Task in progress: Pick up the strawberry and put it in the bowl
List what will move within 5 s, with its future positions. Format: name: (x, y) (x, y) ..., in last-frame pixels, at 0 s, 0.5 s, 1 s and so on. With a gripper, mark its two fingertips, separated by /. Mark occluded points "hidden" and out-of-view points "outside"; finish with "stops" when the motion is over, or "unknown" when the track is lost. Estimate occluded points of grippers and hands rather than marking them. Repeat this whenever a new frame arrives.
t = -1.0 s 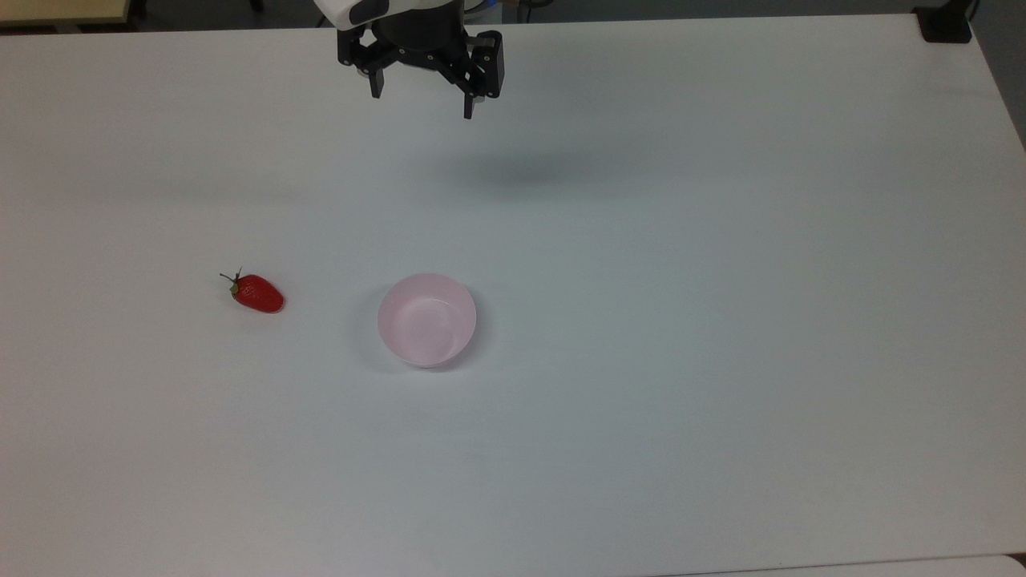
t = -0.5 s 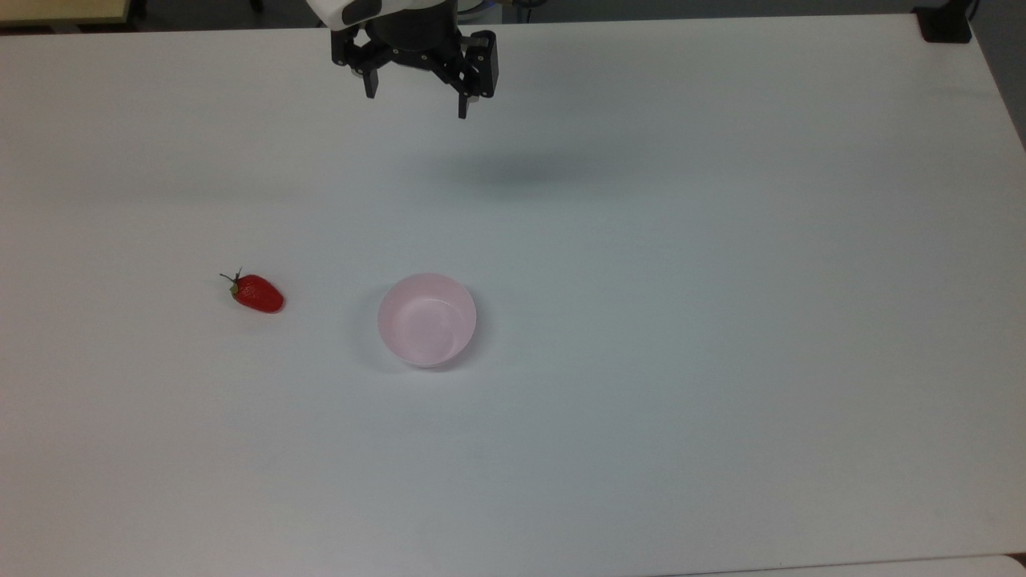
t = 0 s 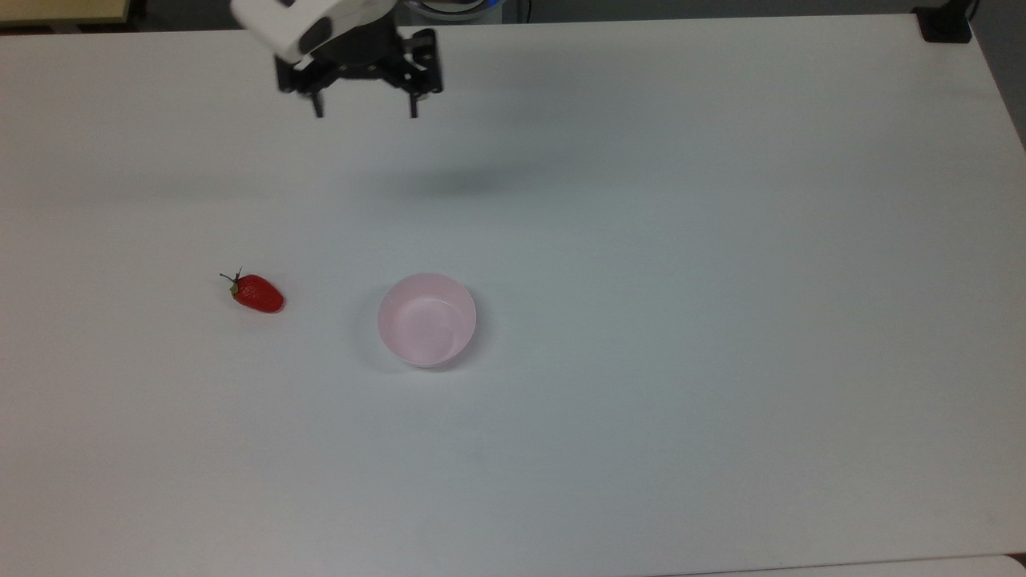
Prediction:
red strawberry: (256, 293) (256, 293) (256, 293) (256, 297) (233, 362) (233, 379) (239, 375) (239, 376) (237, 376) (235, 376) (259, 357)
gripper: (325, 109)/(411, 109) (233, 201)/(315, 188) (214, 272)/(287, 249) (225, 299)/(266, 279) (246, 298)/(260, 292) (231, 310)/(287, 298) (208, 340)/(268, 345) (204, 363)/(262, 374) (206, 375)/(261, 386) (212, 382)/(253, 390) (225, 374)/(261, 380)

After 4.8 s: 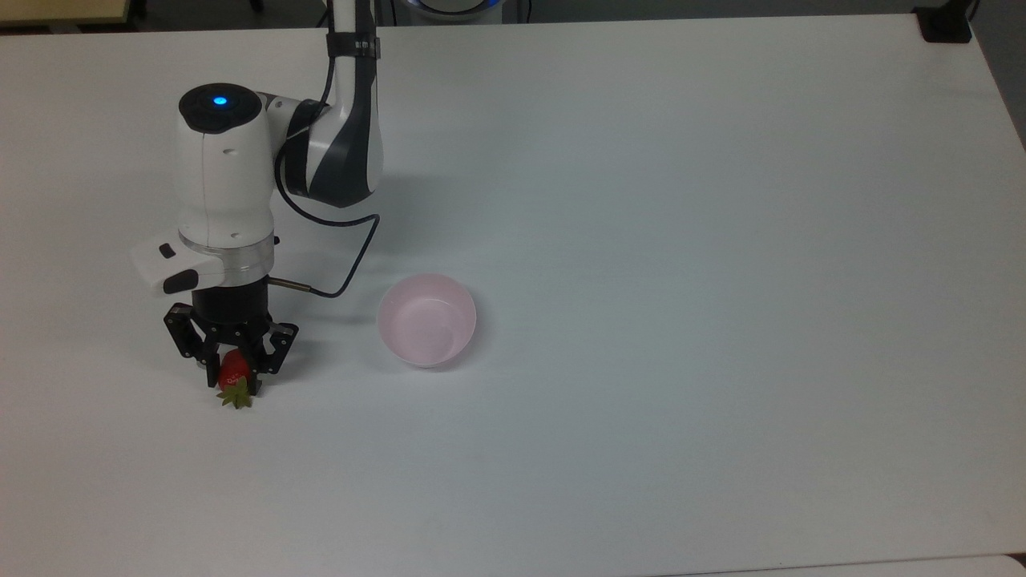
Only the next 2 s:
red strawberry: (236, 377) (295, 326) (414, 309) (448, 318) (447, 323)
gripper: (216, 384)/(253, 390) (265, 343)/(304, 347) (406, 311)/(444, 314) (389, 307)/(459, 316) (377, 173)/(459, 185)

